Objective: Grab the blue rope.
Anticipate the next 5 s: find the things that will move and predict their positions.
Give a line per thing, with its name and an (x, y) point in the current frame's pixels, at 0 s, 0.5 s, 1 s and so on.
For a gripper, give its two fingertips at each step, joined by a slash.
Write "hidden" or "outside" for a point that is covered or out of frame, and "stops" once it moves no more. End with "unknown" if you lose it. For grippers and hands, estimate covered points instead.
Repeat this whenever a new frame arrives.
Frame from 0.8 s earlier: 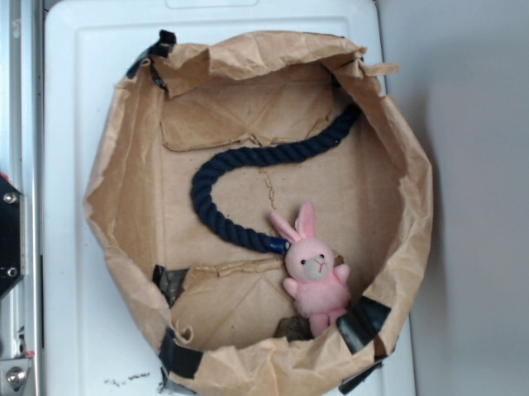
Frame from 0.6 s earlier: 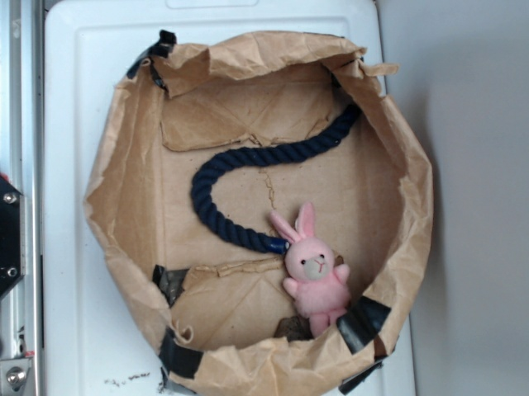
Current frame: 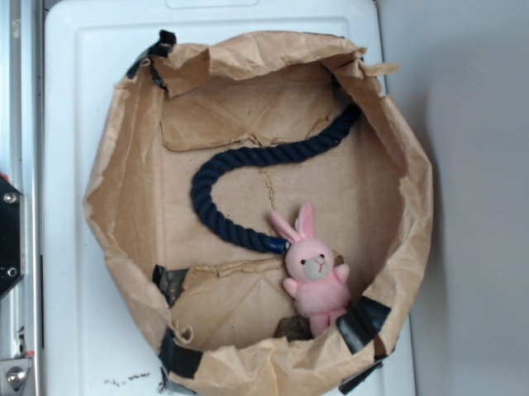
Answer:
black robot gripper: outside outside outside (87, 272)/(100, 153) (236, 247)/(246, 136) (256, 252)/(265, 140) (277, 256)/(284, 143) (285, 264)/(291, 147) (285, 269)/(293, 151) (292, 258)/(304, 151) (322, 231)/(334, 142)

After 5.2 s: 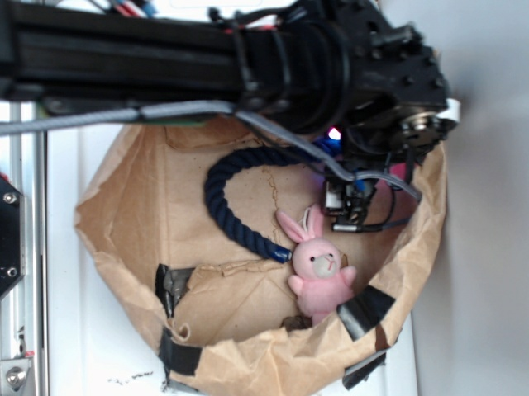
black robot gripper: (345, 216)/(354, 136) (354, 211)/(362, 143) (337, 257)/(355, 153) (322, 267)/(339, 159) (326, 248)/(339, 148) (312, 245)/(323, 144) (285, 246)/(293, 144) (276, 247)/(284, 144) (283, 239)/(293, 147) (282, 230)/(290, 151) (281, 214)/(288, 153)

